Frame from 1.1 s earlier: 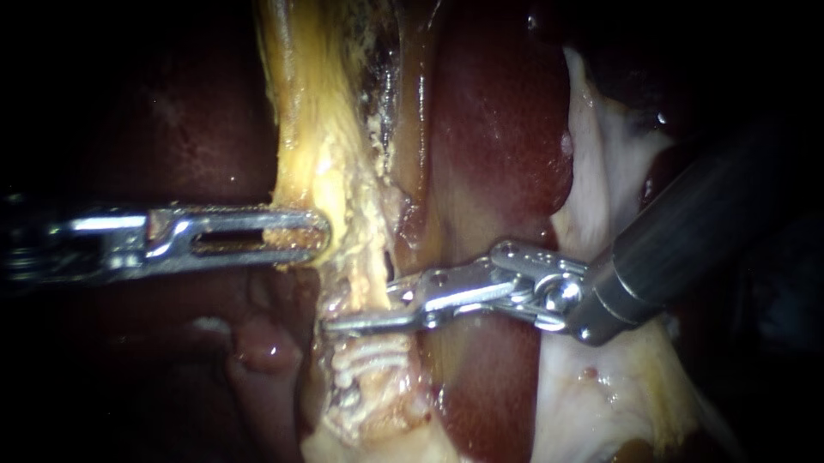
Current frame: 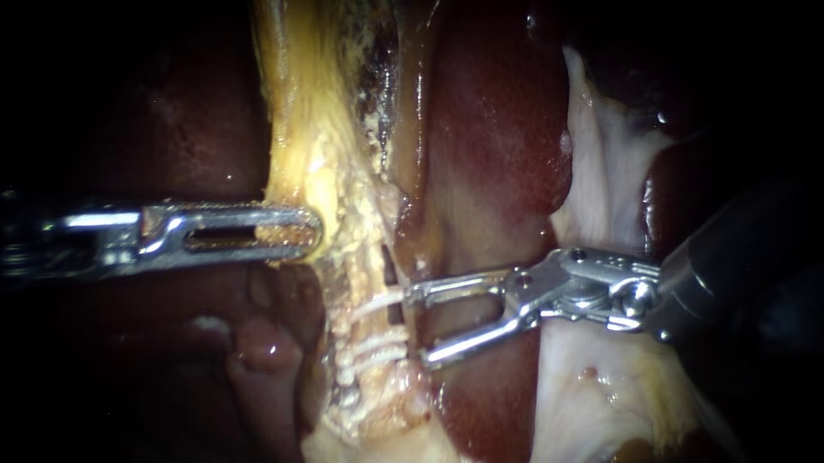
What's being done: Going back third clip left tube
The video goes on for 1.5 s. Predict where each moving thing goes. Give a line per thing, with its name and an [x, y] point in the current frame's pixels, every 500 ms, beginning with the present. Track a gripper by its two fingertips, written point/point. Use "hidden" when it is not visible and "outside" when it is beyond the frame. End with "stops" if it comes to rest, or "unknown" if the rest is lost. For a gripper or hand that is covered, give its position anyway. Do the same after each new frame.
yellow gallbladder neck and duct: [335, 213] [335, 213] [346, 212] [362, 210]
left gripper: [319, 230]/[315, 239] [320, 230]/[315, 239] [335, 225]/[329, 234] [357, 216]/[350, 226]
right gripper: [408, 293]/[424, 359] [449, 261]/[465, 333] [478, 227]/[493, 308] [478, 221]/[492, 306]

